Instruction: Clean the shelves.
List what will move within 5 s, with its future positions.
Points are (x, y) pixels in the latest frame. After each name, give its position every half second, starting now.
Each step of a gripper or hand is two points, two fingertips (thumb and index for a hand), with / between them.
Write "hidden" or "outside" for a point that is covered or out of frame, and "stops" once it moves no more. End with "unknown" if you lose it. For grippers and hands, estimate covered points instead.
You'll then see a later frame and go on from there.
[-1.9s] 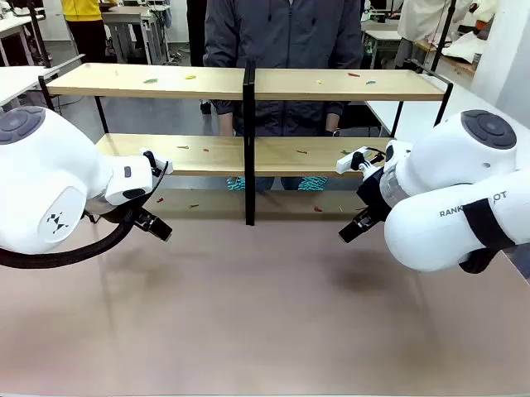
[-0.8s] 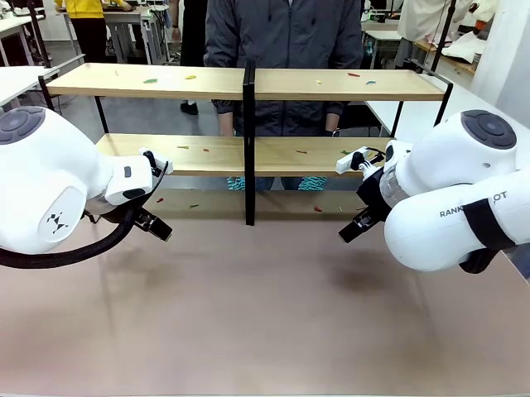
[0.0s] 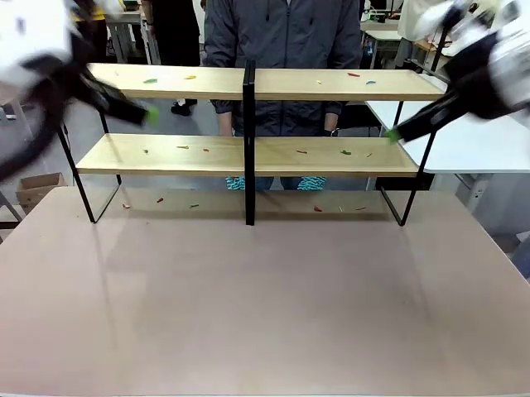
turquoise microfiber duster: (238, 170) (246, 126) (261, 52) hidden hidden (225, 1) (219, 7) (210, 16) (205, 20) stops
hand on the left: (234, 162)/(229, 170) (243, 118)/(244, 124) (259, 44)/(271, 49) outside outside (203, 0)/(224, 0) (204, 8)/(226, 6) (206, 17)/(229, 14) stops
robot's left gripper: (152, 116)/(114, 91) (120, 84)/(76, 61) (99, 59)/(74, 58) outside (47, 52)/outside (59, 63)/(3, 40) (71, 65)/(17, 50) (81, 69)/(29, 54) (88, 74)/(36, 59) (91, 84)/(41, 69) (90, 82)/(40, 66)
robot's right gripper: (431, 110)/(394, 132) (442, 106)/(404, 127) (468, 72)/(440, 66) (507, 52)/(486, 23) (484, 48)/(449, 36) (483, 59)/(447, 50) (478, 57)/(443, 49) (466, 63)/(431, 55) (458, 64)/(422, 58) (448, 64)/(411, 60) (429, 52)/(378, 48)

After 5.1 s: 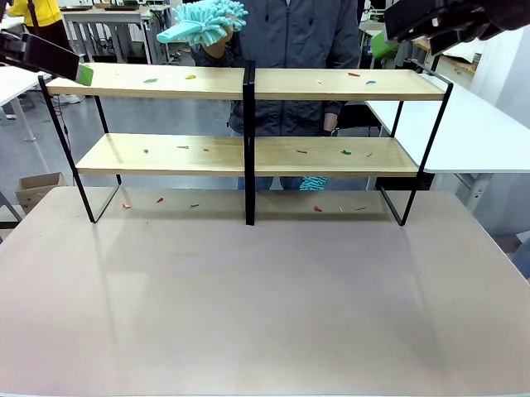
turquoise microfiber duster: (205, 22) (206, 22) (206, 22) (206, 22) (205, 22) (205, 22) (205, 21) (205, 20) (205, 19) (204, 17) (196, 14)
robot's left gripper: (90, 81)/(40, 66) (90, 81)/(40, 66) (90, 81)/(40, 66) (90, 81)/(40, 66) (90, 81)/(40, 66) (90, 81)/(40, 66) (90, 81)/(40, 66) (93, 87)/(62, 91) (75, 56)/(63, 85) (117, 7)/(116, 62) outside/(160, 49)
robot's right gripper: (428, 52)/(375, 49) (437, 51)/(384, 47) (436, 56)/(384, 52) (441, 91)/(387, 88) (446, 84)/(391, 80) (446, 79)/(391, 74) stops

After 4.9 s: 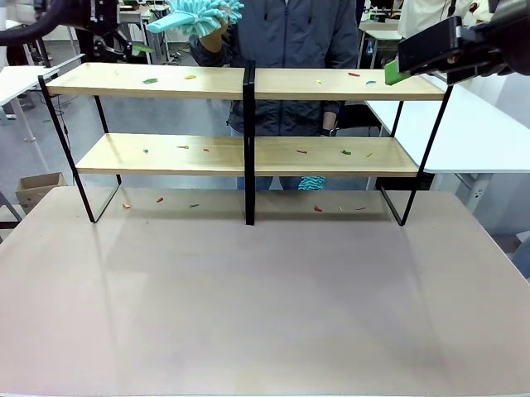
turquoise microfiber duster: (197, 14) (194, 14) (191, 15) (188, 15) (185, 14) hidden hidden hidden hidden (54, 84) (91, 244)
turquoise microfiber duster: (313, 171) (312, 171) (312, 171) (315, 171) (324, 171) (336, 173) (327, 185) hidden (283, 181) hidden (272, 127)
hand on the left: (203, 17)/(224, 9) (201, 17)/(221, 9) (199, 17)/(219, 9) (198, 20)/(219, 12) (206, 56)/(227, 47) (248, 162)/(243, 170) (238, 184)/(232, 191) (234, 186)/(229, 193) (247, 179)/(239, 188) (268, 144)/(263, 152) (272, 110)/(264, 117)
hand on the right: (319, 161)/(324, 170) (318, 161)/(323, 170) (318, 161)/(323, 170) (321, 161)/(326, 170) (330, 162)/(335, 170) (342, 164)/(347, 172) (323, 183)/(335, 190) (323, 185)/(330, 193) (313, 179)/(317, 186) (321, 160)/(325, 169) (340, 159)/(344, 167)
robot's left gripper: (158, 1)/(155, 52) outside/(167, 48) (172, 4)/(169, 41) (176, 20)/(175, 30) (166, 13)/(165, 20) outside outside outside outside outside outside

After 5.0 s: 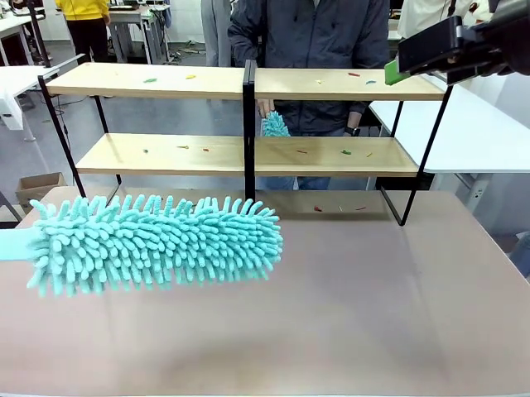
turquoise microfiber duster: (91, 244) (159, 250) (169, 254) (92, 252) (43, 236) (40, 237) (106, 220) (127, 214) (169, 205) (220, 194) (255, 181)
turquoise microfiber duster: (272, 127) (274, 154) (289, 172) (325, 175) (348, 176) (367, 175) (373, 172) (372, 163) hidden hidden hidden
red scrap: (318, 209) (318, 209) (318, 209) hidden hidden hidden hidden hidden hidden hidden (400, 199)
thin white scrap: (340, 208) (340, 208) (340, 208) hidden hidden hidden hidden hidden hidden hidden (393, 200)
thin dark red scrap: (360, 208) (360, 208) (360, 208) (360, 208) (372, 208) hidden hidden hidden hidden hidden (393, 198)
hand on the left: (272, 110)/(264, 117) (284, 127)/(275, 132) (302, 136)/(292, 141) (330, 136)/(321, 143) (345, 136)/(337, 144) (358, 136)/(349, 144) (360, 135)/(351, 141) (345, 130)/(340, 137) (307, 143)/(303, 150) (264, 159)/(258, 168) (238, 172)/(232, 180)
hand on the right: (340, 159)/(344, 167) (342, 157)/(346, 166) (343, 156)/(348, 165) (343, 155)/(347, 164) (342, 153)/(346, 162) (341, 152)/(346, 161) (348, 134)/(359, 140) (336, 114)/(349, 124) (332, 133)/(342, 142) (330, 162)/(337, 169) (331, 180)/(335, 186)
robot's left gripper: outside (60, 283)/(61, 283) (171, 258)/(168, 259) (15, 277)/(17, 278) outside outside (51, 246)/(49, 246) (76, 242)/(73, 243) (151, 222)/(149, 222) (212, 221)/(205, 220) (255, 203)/(248, 203)

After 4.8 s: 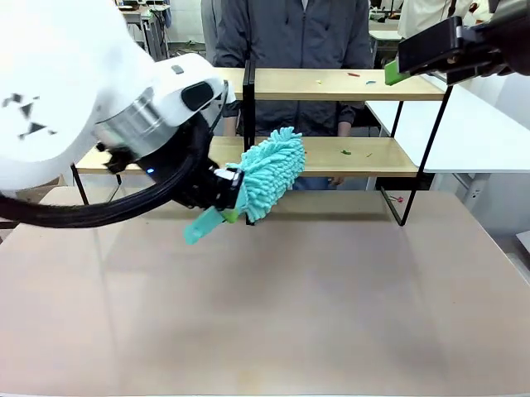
turquoise microfiber duster: (250, 187) (262, 172) (273, 158) (294, 158) (317, 161) (347, 166) (344, 185) (341, 203) (339, 222) (309, 218) (152, 165)
magenta scrap: (301, 151) (301, 151) (301, 151) hidden hidden hidden hidden hidden hidden hidden (383, 241)
green scrap: (346, 152) (346, 152) (346, 152) (346, 152) (346, 152) (374, 161) hidden hidden hidden hidden (404, 239)
yellow scrap: (369, 155) (369, 155) (369, 155) (369, 155) (369, 155) hidden hidden hidden hidden hidden (401, 247)
hand on the left: (238, 170)/(232, 179) (238, 175)/(233, 183) (238, 180)/(233, 187) (220, 109)/(215, 117) (198, 18)/(193, 29) (173, 14)/(161, 22) (189, 64)/(179, 72) (206, 114)/(198, 122) (222, 164)/(216, 172) (219, 170)/(213, 176) (216, 182)/(210, 189)
hand on the right: (330, 179)/(335, 185) (332, 180)/(336, 186) (335, 181)/(338, 188) (335, 171)/(339, 179) (335, 158)/(340, 167) (335, 153)/(340, 162) (326, 162)/(330, 170) (316, 171)/(321, 178) (306, 179)/(311, 185) (309, 180)/(315, 187) (310, 183)/(316, 190)
robot's left gripper: (236, 217)/(229, 217) (270, 186)/(263, 186) (275, 178)/(269, 179) (290, 188)/(284, 188) (317, 188)/(311, 189) (339, 197)/(333, 197) (340, 218)/(334, 218) (303, 215)/(298, 214) (295, 236)/(291, 235) (264, 232)/(260, 231) (77, 192)/(77, 192)

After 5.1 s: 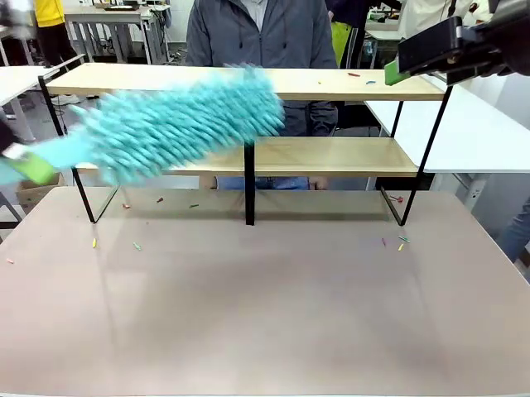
turquoise microfiber duster: (118, 141) (2, 12) hidden hidden (8, 51) (37, 122) hidden hidden hidden (21, 93) (57, 158)
turquoise microfiber duster: hidden (221, 184) (226, 133) (227, 106) (221, 113) (191, 113) (152, 117) (108, 152) (143, 142) (186, 131) hidden
small blue scrap: hidden (146, 151) (146, 151) (146, 151) (146, 151) (146, 151) hidden hidden (88, 240) stops
yellow scrap: hidden (183, 147) (183, 147) (183, 147) (183, 147) (183, 147) hidden hidden (108, 251) stops
salmon pink scrap: hidden (205, 150) (205, 150) (205, 150) (205, 150) hidden hidden hidden (69, 269) stops
hand on the left: (215, 183)/(209, 190) (217, 176)/(210, 174) (211, 108)/(204, 112) (212, 71)/(205, 78) (223, 78)/(214, 85) (199, 78)/(189, 84) (169, 78)/(157, 84) (135, 120)/(123, 115) (155, 113)/(136, 111) (182, 119)/(166, 122) (205, 146)/(197, 153)
hand on the right: (311, 183)/(316, 190) (315, 174)/(316, 181) (321, 164)/(324, 172) (322, 157)/(326, 167) (317, 156)/(320, 165) (317, 157)/(320, 166) (317, 158)/(320, 167) (316, 157)/(320, 166) (314, 158)/(317, 167) (311, 165)/(314, 174) (307, 175)/(310, 182)
robot's left gripper: (37, 175)/(38, 176) outside outside outside outside (20, 184)/(18, 187) outside outside outside outside outside

